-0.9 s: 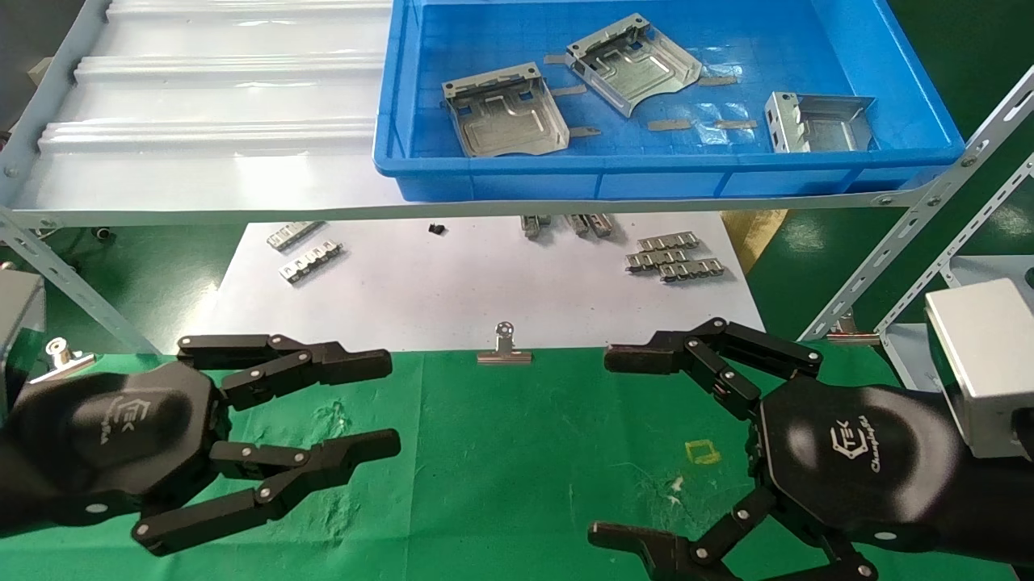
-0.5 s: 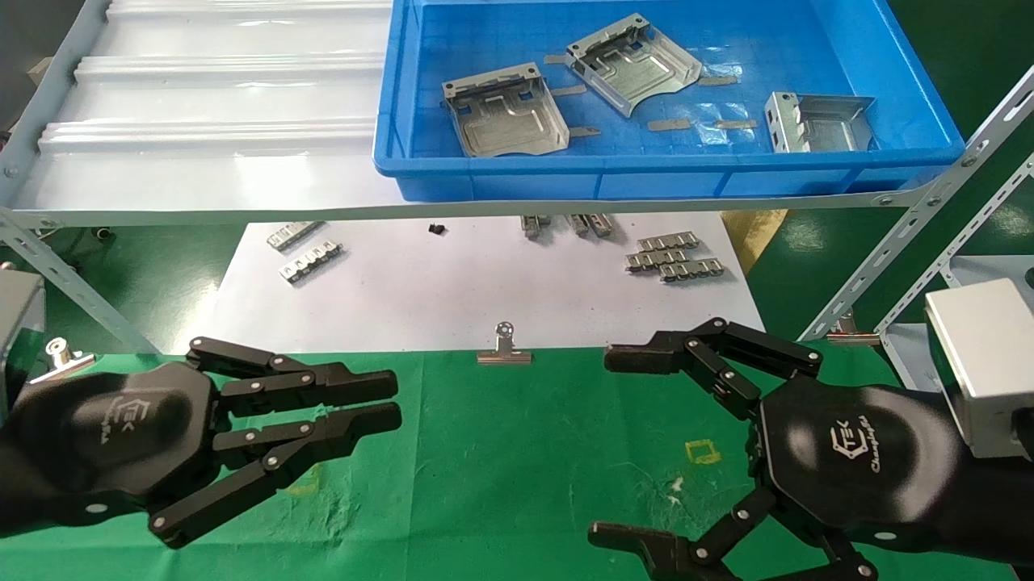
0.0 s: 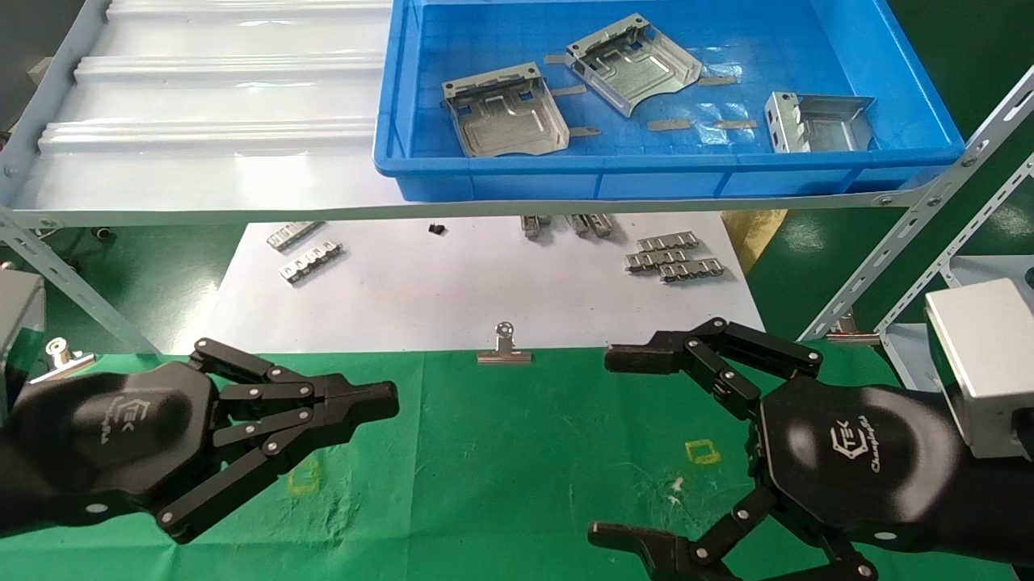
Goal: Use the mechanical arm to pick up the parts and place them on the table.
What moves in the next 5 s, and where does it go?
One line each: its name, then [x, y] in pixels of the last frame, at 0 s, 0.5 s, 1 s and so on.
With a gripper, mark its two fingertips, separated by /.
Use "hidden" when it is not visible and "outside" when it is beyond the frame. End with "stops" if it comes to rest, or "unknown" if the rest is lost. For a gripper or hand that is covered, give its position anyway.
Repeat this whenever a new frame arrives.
square silver metal bracket: [633, 65] [633, 65] [633, 65] [633, 65] [631, 66] [623, 55] hidden [662, 74] [683, 353] [701, 418] [711, 453]
robot's left gripper: [360, 428]/[360, 421] [361, 428]/[360, 421] [360, 434]/[359, 415] [354, 461]/[353, 393] [341, 489]/[339, 374] [334, 499]/[333, 368] stops
robot's right gripper: [591, 499]/[605, 362] [562, 146]/[611, 85] [557, 107]/[607, 62] [561, 107]/[605, 72] [564, 108]/[589, 89] [566, 86]/[573, 80] [562, 28]/[564, 25] [600, 180]/[600, 175] [670, 441]/[669, 436] [722, 535]/[721, 531] [711, 518]/[710, 514]

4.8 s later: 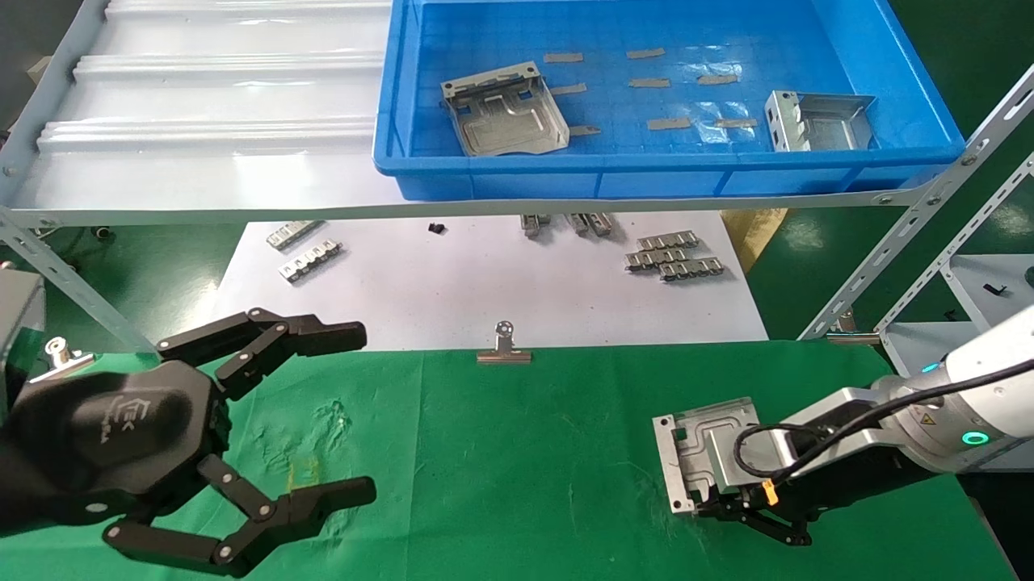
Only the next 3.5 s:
square silver metal bracket: [711, 457] [711, 447] [711, 437] stops
robot's right gripper: [714, 528]/[713, 524] [716, 512]/[715, 508] [717, 500]/[715, 495] [677, 485]/[670, 459] [669, 501]/[654, 439] [621, 525]/[609, 437] [580, 534]/[579, 431] [570, 538]/[575, 419]

